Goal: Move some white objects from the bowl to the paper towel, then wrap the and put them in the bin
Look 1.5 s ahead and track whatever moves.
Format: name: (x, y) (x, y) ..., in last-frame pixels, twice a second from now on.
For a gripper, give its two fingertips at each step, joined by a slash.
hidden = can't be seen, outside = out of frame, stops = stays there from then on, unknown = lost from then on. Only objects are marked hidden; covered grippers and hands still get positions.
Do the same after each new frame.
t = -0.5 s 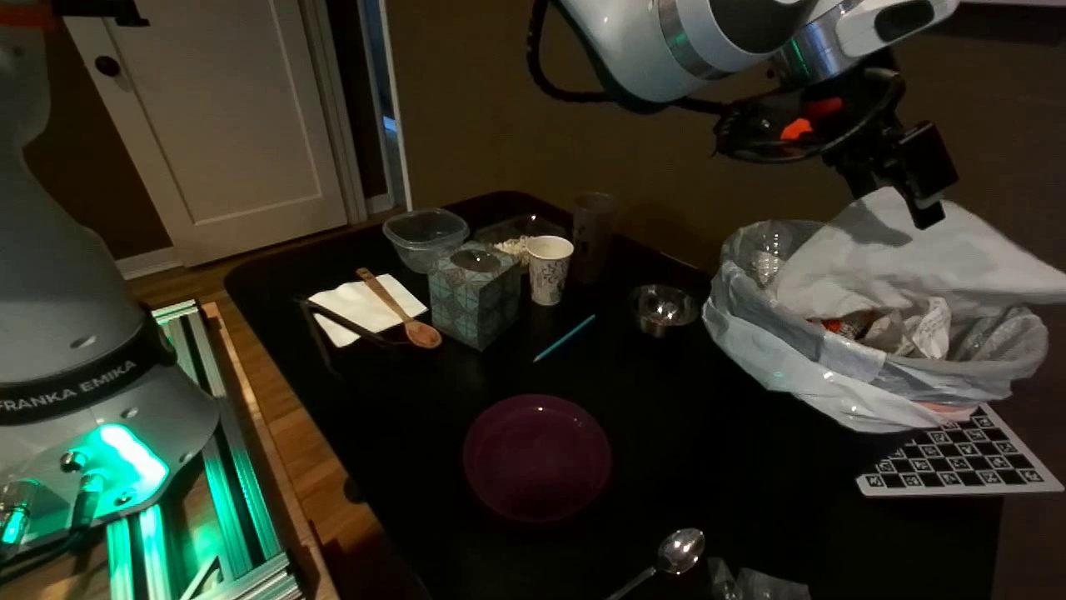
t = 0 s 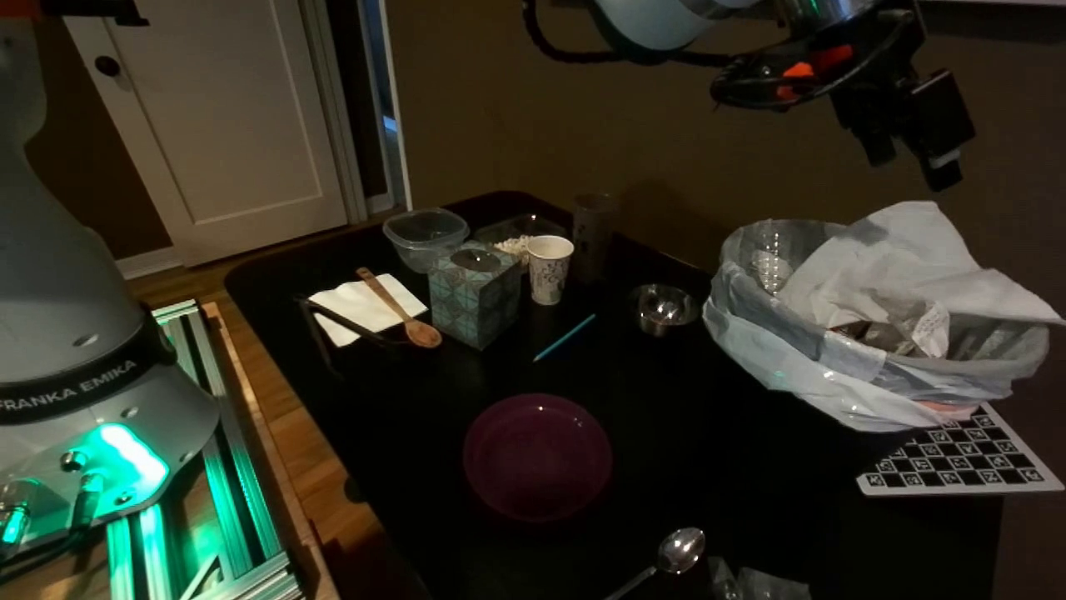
white paper towel: (908, 272) (894, 290) stops
gripper: (950, 182)/(889, 162) (960, 147)/(897, 130) (932, 125)/(874, 112) (898, 71)/(844, 73)

